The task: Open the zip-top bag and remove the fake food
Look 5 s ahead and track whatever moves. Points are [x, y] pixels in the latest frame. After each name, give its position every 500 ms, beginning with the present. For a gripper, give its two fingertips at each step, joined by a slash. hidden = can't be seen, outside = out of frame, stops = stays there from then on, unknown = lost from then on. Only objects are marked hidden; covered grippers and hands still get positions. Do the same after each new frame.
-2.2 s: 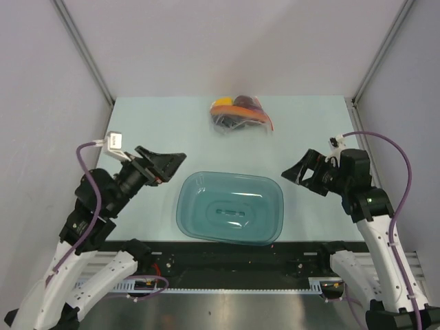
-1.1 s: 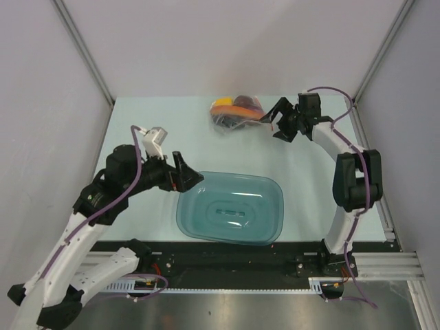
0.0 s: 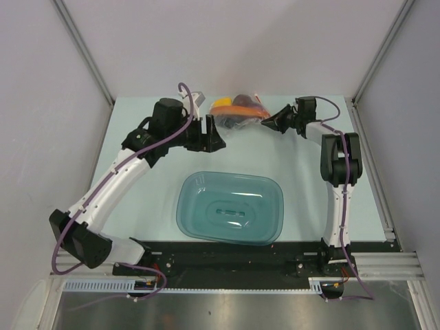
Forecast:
clear zip-top bag with orange zipper: [239, 113] [229, 121] [229, 130] [229, 131] [229, 131] [226, 131] [218, 133] [212, 137] [214, 138] [217, 140] [218, 142]
dark red fake apple: [243, 103] [241, 115] [238, 123] [238, 123] [238, 123] [237, 123] [229, 127] [220, 131] [224, 132] [229, 133] [231, 135]
purple fake onion: [255, 111] [240, 127] [236, 136] [236, 136] [236, 136] [233, 136] [222, 138] [211, 142] [211, 144] stops
long orange fake sausage: [239, 111] [227, 118] [221, 128] [221, 129] [221, 129] [219, 129] [210, 133] [203, 137] [204, 141] [205, 145] [206, 148]
yellow fake lemon: [223, 105] [225, 108] [224, 113] [224, 113] [224, 113] [224, 113] [223, 113] hidden hidden hidden hidden
dark fake grapes: [230, 120] [218, 124] [213, 128] [212, 128] [212, 128] [211, 128] [210, 129] hidden hidden hidden [218, 151]
robot's left gripper: [208, 142]/[224, 144] [211, 139]/[227, 140] [209, 149]/[225, 149] [205, 164]/[218, 165] [201, 163]/[217, 166] [202, 153]/[218, 156] [208, 138]/[226, 143] [217, 130]/[231, 137] [225, 130]/[230, 132] [224, 132]/[224, 132] [227, 133]/[227, 133]
robot's right gripper: [262, 123]/[262, 123] [234, 141]/[234, 141] [239, 131]/[249, 142] [256, 127]/[264, 142] [252, 126]/[258, 139] [252, 130]/[252, 130] [241, 121]/[241, 121] [235, 126]/[235, 126] [231, 126]/[231, 126] [250, 116]/[257, 123] [247, 123]/[254, 120]

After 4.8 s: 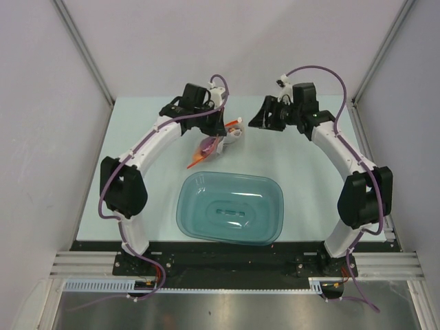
long orange fake sausage: [206, 146] [207, 149] [208, 152] [210, 153] [209, 154] [209, 155] [209, 155] [209, 155] [209, 155] [209, 154] [210, 151]
dark fake grapes: [217, 149] [219, 153] [220, 155] [221, 157] [221, 157] [222, 157] [222, 157] [222, 157] [222, 157] [222, 156] [224, 154]
robot's left gripper: [226, 134]/[226, 134] [226, 133]/[226, 133] [226, 133]/[226, 133] [227, 134]/[227, 134] [226, 121]/[236, 123] [234, 109]/[238, 110] [234, 110]/[237, 111] [235, 114]/[236, 114] [236, 116]/[236, 116] [234, 115]/[234, 115] [230, 115]/[230, 115]
robot's right gripper: [250, 124]/[259, 126] [243, 125]/[249, 120] [238, 130]/[242, 125] [236, 126]/[239, 121] [235, 124]/[235, 124] [234, 124]/[234, 124] [234, 125]/[234, 125] [233, 125]/[233, 125] [233, 123]/[234, 123] [233, 120]/[233, 120] [235, 114]/[235, 114]

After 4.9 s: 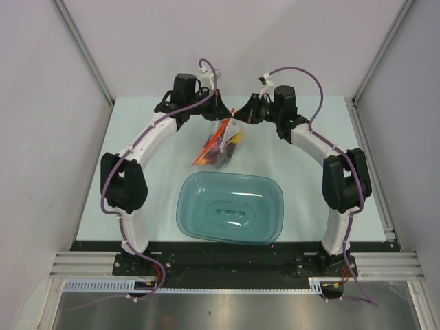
clear zip-top bag with orange zipper: [221, 143] [228, 134] [233, 128] [233, 126] [234, 124] [233, 126] [231, 128] [229, 130] [229, 130] [228, 130] [219, 124]
dark red fake apple: [230, 131] [233, 120] [234, 113] [233, 111] [232, 109] [231, 110] [227, 114] [224, 117] [224, 118] [222, 118] [217, 114]
purple fake onion: [214, 144] [221, 139] [227, 135] [230, 133] [232, 132] [231, 133] [228, 135] [224, 137] [224, 137] [223, 137] [216, 135]
long orange fake sausage: [209, 152] [216, 143] [223, 137] [228, 135] [230, 134] [230, 136] [227, 140] [224, 144] [224, 144] [223, 144] [218, 142]
yellow fake lemon: [234, 138] [240, 130] [243, 125] [242, 123] [241, 122] [241, 122] [239, 122] [236, 122] [235, 122] [234, 122] hidden
dark fake grapes: [223, 155] [229, 149] [233, 146] [234, 147] [235, 148] [235, 149] [234, 151] [233, 152] [233, 152] [232, 152] [225, 150]
robot's left gripper: [231, 115]/[231, 115] [222, 128]/[222, 128] [214, 144]/[214, 144] [223, 138]/[223, 138] [227, 132]/[227, 132] [228, 133]/[228, 133] [217, 124]/[226, 123] [208, 117]/[219, 115] [211, 121]/[224, 117] [214, 120]/[215, 120] [199, 111]/[199, 111]
robot's right gripper: [234, 115]/[234, 115] [245, 104]/[245, 104] [243, 97]/[243, 97] [242, 91]/[250, 96] [243, 103]/[255, 108] [234, 104]/[243, 107] [233, 107]/[233, 107] [227, 111]/[227, 111] [226, 112]/[226, 112] [228, 112]/[228, 112] [239, 109]/[239, 109]

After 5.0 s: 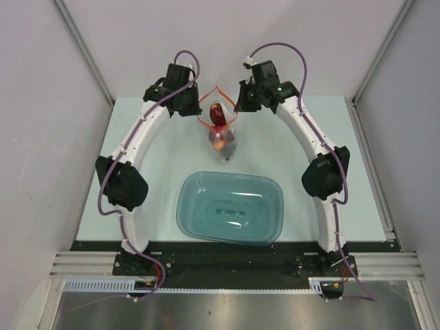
clear zip-top bag with orange zipper: [219, 124] [217, 124] [219, 126] [218, 128] [219, 130] [220, 132] stops
dark red fake apple: [217, 114] [216, 114] [221, 118] [222, 118] [224, 119] [228, 119] [232, 118] [234, 118] [234, 118] [233, 118] [231, 120]
purple fake onion: [217, 135] [208, 134] [209, 133] [209, 134] [212, 134] [215, 134] [218, 133] [220, 133] [219, 133] [217, 135] [213, 136]
long orange fake sausage: [219, 142] [208, 143] [210, 144] [210, 145] [213, 146] [215, 145] [217, 145] [219, 145] [218, 145] [217, 146] [214, 148]
yellow fake lemon: hidden hidden [210, 118] [209, 120] [209, 121] [208, 122] [207, 124] [203, 125] stops
dark fake grapes: [227, 150] [209, 151] [208, 151] [208, 151] [211, 152] [214, 151] [219, 150] [221, 149] [220, 149] [218, 150] [216, 152]
robot's left gripper: [199, 113]/[199, 113] [206, 109]/[206, 109] [212, 109]/[212, 109] [213, 110]/[213, 110] [215, 108]/[215, 108] [220, 110]/[220, 110] [225, 113]/[225, 113] [226, 114]/[226, 114] [227, 115]/[227, 115] [226, 120]/[226, 120] [220, 116]/[220, 116]
robot's right gripper: [236, 110]/[236, 110] [238, 113]/[243, 113] [229, 113]/[244, 112] [220, 111]/[232, 112] [219, 118]/[236, 122] [219, 120]/[237, 125] [220, 116]/[238, 124] [218, 116]/[232, 126] [218, 114]/[228, 124] [218, 115]/[228, 124] [220, 114]/[234, 120]

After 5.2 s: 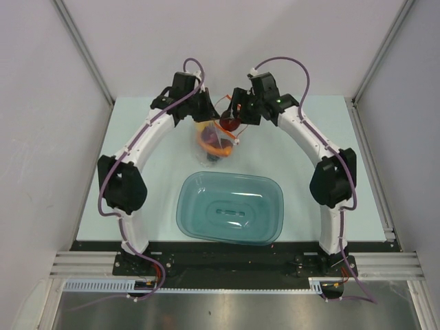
dark red fake apple: [230, 121] [248, 171] [256, 206] [257, 220] [259, 223] [261, 221] stops
purple fake onion: [210, 135] [209, 135] [209, 135] [209, 135] [209, 135] [209, 135] [209, 135] [210, 137] [211, 137] [215, 137] [227, 134]
robot's right gripper: [225, 118]/[240, 121] [246, 160]/[262, 160] [252, 208]/[268, 208] [251, 221]/[267, 219] [247, 219]/[269, 215] [239, 151]/[257, 154] [223, 112]/[230, 114] [212, 130]/[224, 133] [208, 132]/[222, 136] [208, 135]/[219, 138] [219, 134]/[231, 135]

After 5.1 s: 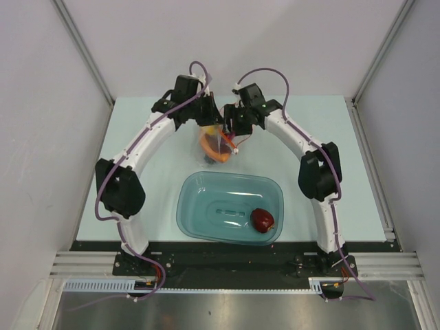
purple fake onion: [228, 133] [236, 145] [246, 184] [245, 199] [244, 200] [243, 195] [238, 195] [243, 195] stops
yellow fake lemon: [210, 128] [215, 126] [217, 126] [217, 126] [217, 126] [217, 126] [216, 126] [214, 127] [211, 127] [206, 129] [197, 133]
robot's right gripper: [221, 134]/[234, 135] [231, 138]/[244, 135] [242, 189]/[254, 184] [240, 202]/[252, 197] [239, 205]/[255, 197] [238, 189]/[258, 179] [222, 130]/[236, 128] [220, 133]/[233, 133] [210, 130]/[225, 136] [211, 126]/[225, 138] [207, 125]/[218, 137]

